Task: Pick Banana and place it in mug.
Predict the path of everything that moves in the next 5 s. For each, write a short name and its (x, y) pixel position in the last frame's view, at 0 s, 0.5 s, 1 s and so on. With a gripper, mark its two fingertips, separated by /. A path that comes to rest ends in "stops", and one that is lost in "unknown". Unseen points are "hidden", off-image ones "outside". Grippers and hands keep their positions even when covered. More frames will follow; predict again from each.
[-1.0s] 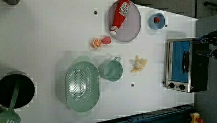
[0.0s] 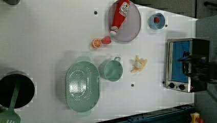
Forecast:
peeled yellow banana: (139, 65) (139, 65) (139, 65) (142, 65) (152, 62) (161, 59) (155, 62) (142, 67) (129, 73) (120, 73) (111, 72)
black robot gripper: (178, 60)/(185, 74) (157, 60)/(164, 72) (139, 61)/(146, 71) (137, 63)/(144, 71) (145, 61)/(151, 68) (154, 60)/(159, 65) (147, 64)/(152, 68) (134, 69)/(139, 74) (121, 75)/(126, 80) (116, 73)/(122, 82) (113, 70)/(120, 83)

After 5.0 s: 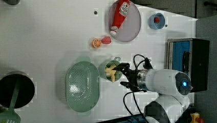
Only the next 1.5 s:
black robot gripper: (112, 69)/(120, 83) (123, 63)/(131, 79) (172, 55)/(179, 73) outside

